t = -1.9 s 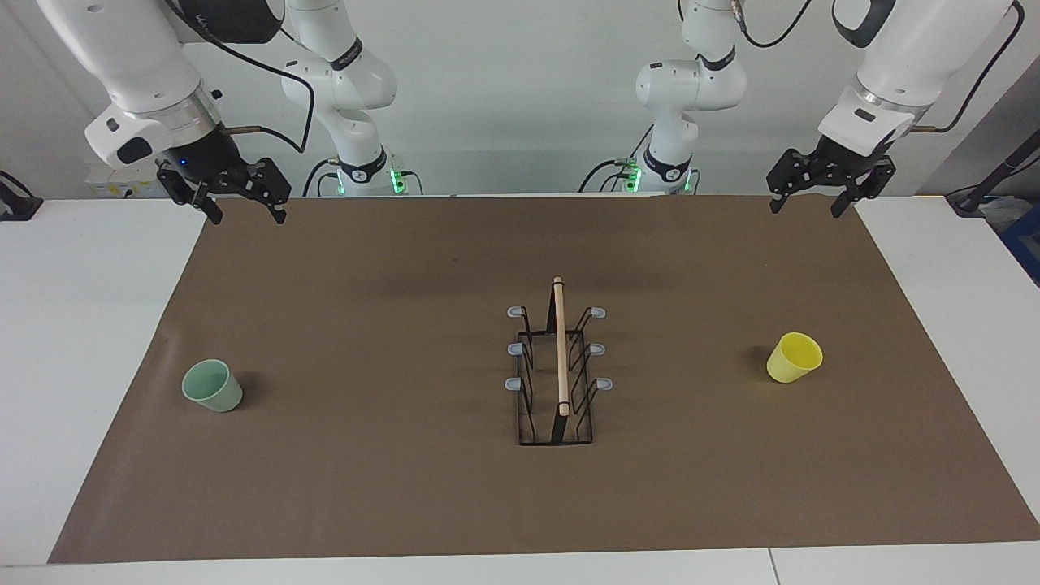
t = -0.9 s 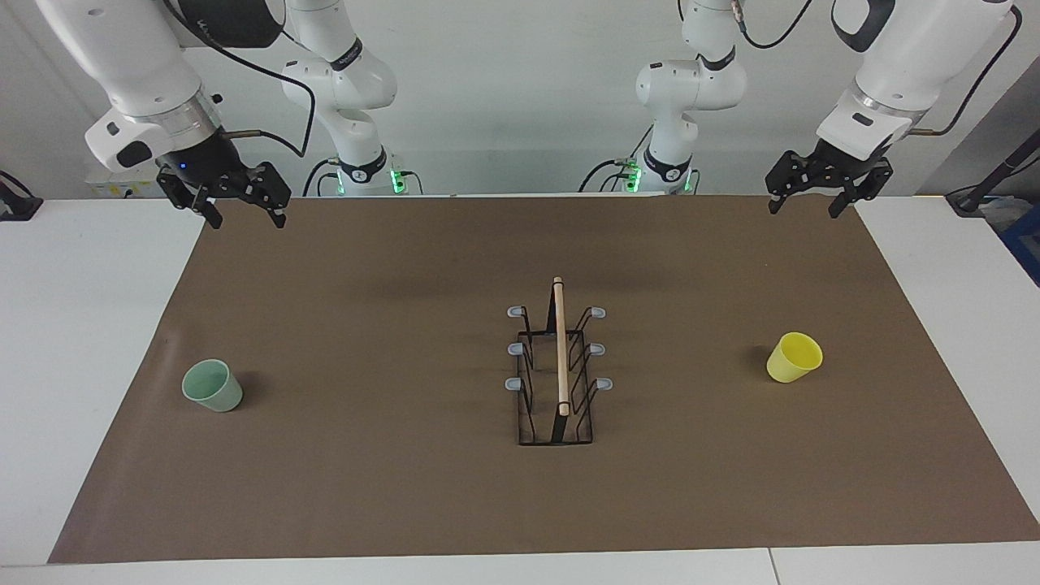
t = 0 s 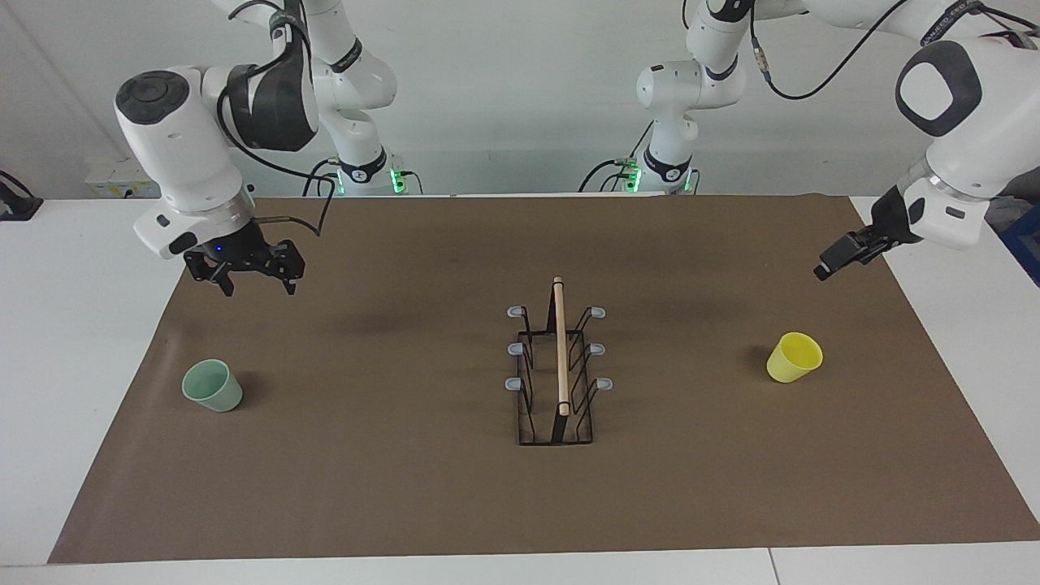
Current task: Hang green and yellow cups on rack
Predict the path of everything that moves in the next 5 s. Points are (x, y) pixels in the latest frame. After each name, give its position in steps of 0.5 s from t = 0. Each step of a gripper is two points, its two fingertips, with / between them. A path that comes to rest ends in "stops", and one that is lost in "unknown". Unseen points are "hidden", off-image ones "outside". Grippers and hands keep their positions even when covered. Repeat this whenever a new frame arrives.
robot's left gripper: (822, 273)/(861, 258) (838, 327)/(848, 292) (867, 382)/(851, 339) (879, 397)/(851, 355) (834, 386)/(807, 346) (819, 383)/(787, 347) (811, 388)/(778, 353) (797, 392)/(767, 358) (796, 394)/(772, 369) (812, 396)/(790, 370) (808, 384)/(793, 358)
robot's right gripper: (232, 291)/(289, 290) (225, 317)/(282, 299) (214, 303)/(255, 272) (219, 331)/(238, 292) (229, 364)/(236, 323) (245, 391)/(243, 350) (254, 399)/(253, 360) (253, 402)/(251, 365) (236, 406)/(232, 368) (224, 411)/(215, 376) (221, 415)/(209, 381)

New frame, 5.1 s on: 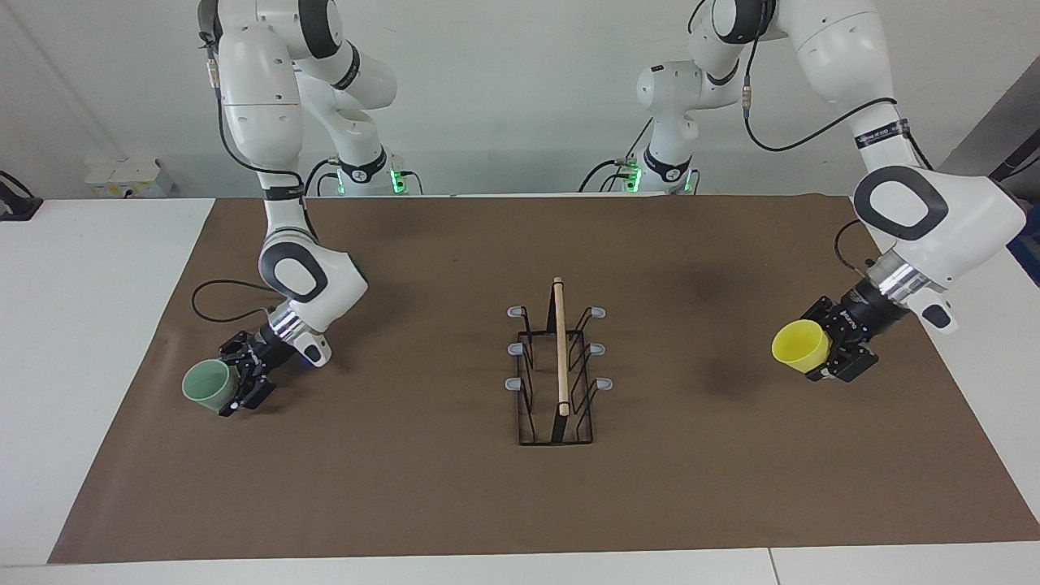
green cup: (213, 385) (211, 385) (210, 387) (208, 383) (208, 370) (224, 347) (263, 321) (280, 297) (286, 272) (333, 272) (390, 276)
yellow cup: (803, 346) (786, 330) (748, 310) (667, 296) (631, 305) (626, 307) (626, 307) (622, 311) stops
robot's left gripper: (811, 379)/(796, 353) (777, 354)/(773, 331) (707, 322)/(722, 305) (641, 311)/(669, 300) (616, 325)/(648, 322) (597, 322)/(629, 326) (604, 322)/(635, 327) (604, 327)/(635, 333) (601, 327)/(631, 333) (601, 331)/(632, 335) (587, 329)/(618, 333)
robot's right gripper: (222, 415)/(209, 381) (215, 413)/(205, 388) (215, 413)/(205, 389) (220, 410)/(213, 385) (209, 397)/(208, 370) (227, 365)/(238, 336) (265, 341)/(282, 311) (280, 326)/(299, 295) (286, 288)/(305, 258) (338, 287)/(355, 258) (426, 299)/(444, 269)

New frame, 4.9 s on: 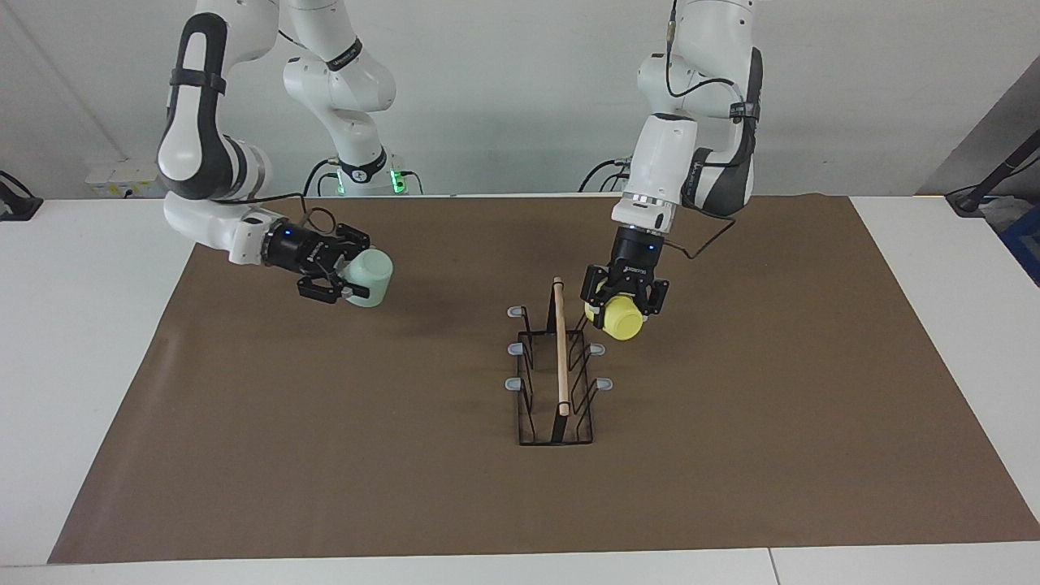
green cup: (367, 278) (479, 270) (502, 283) (510, 293) (507, 294) (485, 296) (473, 278) (485, 276) (510, 286) (518, 290) (521, 304)
yellow cup: (618, 315) (607, 308) (593, 319) stops
robot's left gripper: (590, 329)/(621, 334) (589, 327)/(619, 328) (585, 322)/(623, 322) (589, 318)/(634, 313) (619, 304)/(667, 295) (688, 268)/(740, 266) (763, 242)/(819, 247) (794, 229)/(852, 234) (791, 222)/(849, 227) (787, 212)/(846, 218) (786, 201)/(844, 207)
robot's right gripper: (408, 298)/(425, 268) (485, 288)/(504, 258) (504, 297)/(523, 269) (513, 310)/(531, 281) (511, 312)/(529, 283) (491, 313)/(510, 286) (475, 296)/(496, 268) (485, 294)/(508, 265) (511, 306)/(532, 275) (520, 312)/(541, 282) (522, 325)/(543, 297)

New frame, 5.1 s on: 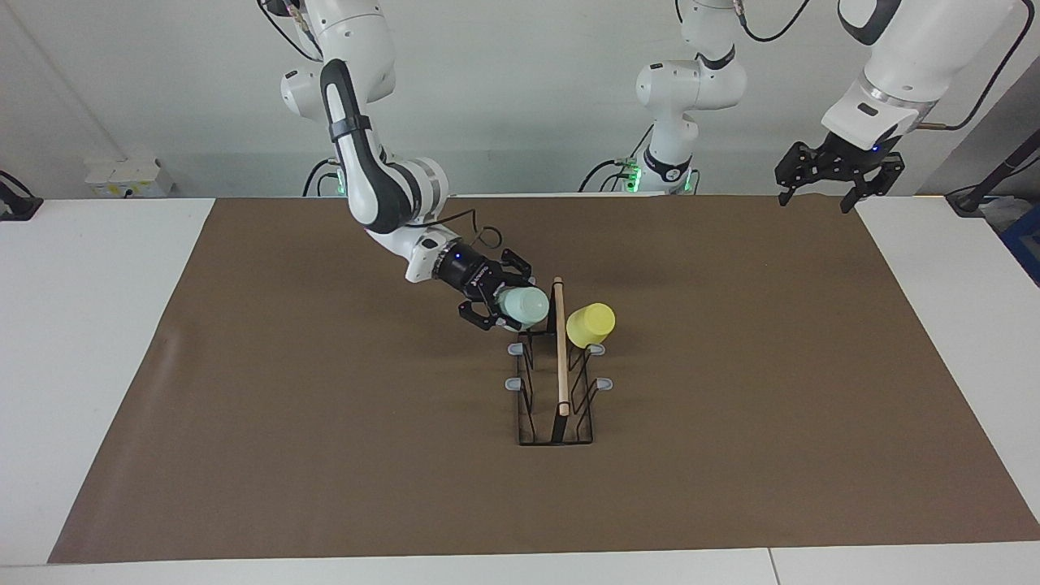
green cup: (522, 307) (525, 317) (524, 316) (523, 317) (522, 322) stops
robot's right gripper: (524, 329)/(545, 300) (526, 337)/(547, 308) (527, 333)/(546, 304) (522, 333)/(541, 304) (512, 338)/(539, 300) (510, 340)/(537, 302) (493, 348)/(522, 311) (479, 342)/(511, 309) (463, 338)/(493, 307) (429, 350)/(458, 321) (371, 366)/(396, 340)

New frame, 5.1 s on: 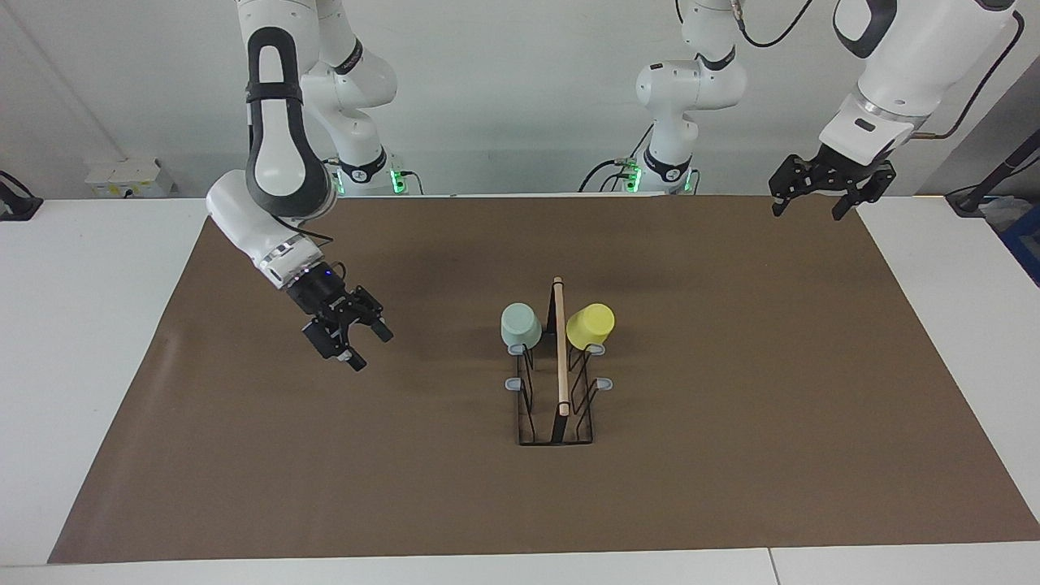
robot's right gripper: (365, 367)/(390, 341) (335, 364)/(361, 327) (303, 344)/(333, 299) (275, 313)/(313, 270) (265, 277)/(313, 243) (259, 264)/(313, 246) (249, 255)/(305, 238) (235, 207)/(294, 201) (221, 225)/(283, 220) (230, 237)/(292, 231) (237, 238)/(299, 232)

